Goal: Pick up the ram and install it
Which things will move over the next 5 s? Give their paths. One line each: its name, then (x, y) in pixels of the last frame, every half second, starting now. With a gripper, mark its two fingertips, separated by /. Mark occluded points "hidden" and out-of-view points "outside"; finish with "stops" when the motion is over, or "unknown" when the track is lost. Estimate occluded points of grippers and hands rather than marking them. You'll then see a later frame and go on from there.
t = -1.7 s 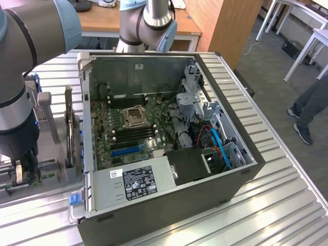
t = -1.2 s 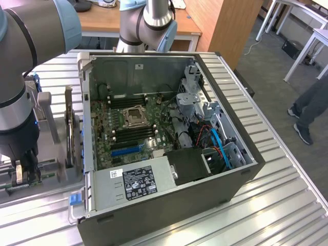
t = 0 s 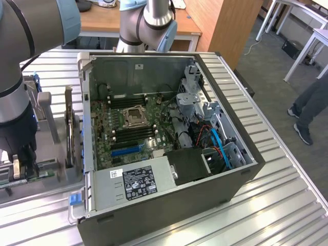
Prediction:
green RAM stick: (24, 180) (22, 179) (21, 177) (20, 175) (18, 173) (17, 170) (15, 168) (13, 165) (12, 162) (10, 160) (9, 159)
black robot gripper: (33, 178)/(33, 176) (32, 176)/(32, 174) (31, 174)/(31, 172) (30, 172)/(30, 170) (29, 169)/(29, 167) (28, 167)/(28, 165) (27, 165)/(27, 162) (25, 161)/(25, 159) (24, 158)/(24, 156) (23, 156)/(23, 154) (22, 155)/(22, 153)

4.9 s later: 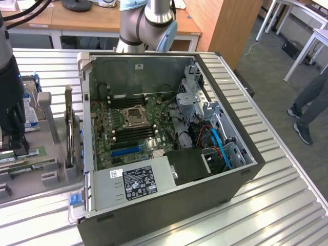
green RAM stick: (9, 159) (10, 159) (12, 158) (13, 158) (15, 158) (17, 157) (17, 156) (15, 152) (12, 148) (11, 146) (11, 144)
black robot gripper: (22, 155)/(22, 153) (23, 154)/(23, 152) (24, 154)/(25, 152) (26, 154)/(26, 152) (27, 154)/(27, 152) (29, 153)/(29, 151) (29, 152)/(29, 150) (28, 148)/(28, 146) (25, 144)/(26, 142) (24, 141)/(25, 139) (24, 140)/(25, 138)

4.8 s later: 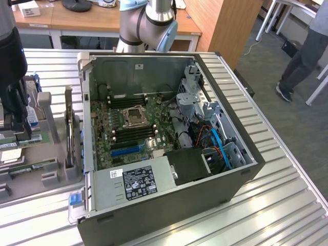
green RAM stick: (10, 145) (12, 144) (16, 144) (20, 143) (20, 142) (18, 140) (16, 135) (14, 130) (11, 124) (9, 120) (8, 118)
black robot gripper: (24, 140)/(24, 138) (25, 140)/(26, 137) (28, 139)/(29, 137) (33, 138)/(33, 136) (33, 138)/(33, 136) (31, 135)/(32, 133) (29, 130)/(30, 128) (27, 125)/(28, 123) (25, 119)/(26, 117) (24, 115)/(24, 113) (23, 113)/(23, 111)

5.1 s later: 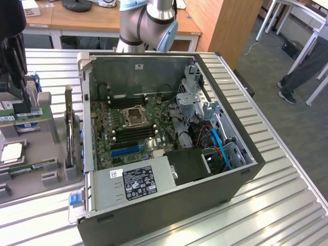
green RAM stick: (8, 117) (9, 117) (15, 117) (23, 116) (32, 115) (41, 114) (50, 113) (60, 112) (69, 111) (77, 110) (86, 109)
black robot gripper: (23, 113)/(23, 111) (24, 113)/(24, 111) (29, 112)/(30, 110) (37, 111)/(38, 109) (46, 110)/(46, 108) (56, 109)/(56, 107) (65, 108)/(65, 106) (75, 107)/(75, 105) (83, 107)/(83, 105) (92, 106)/(92, 104) (100, 105)/(100, 103)

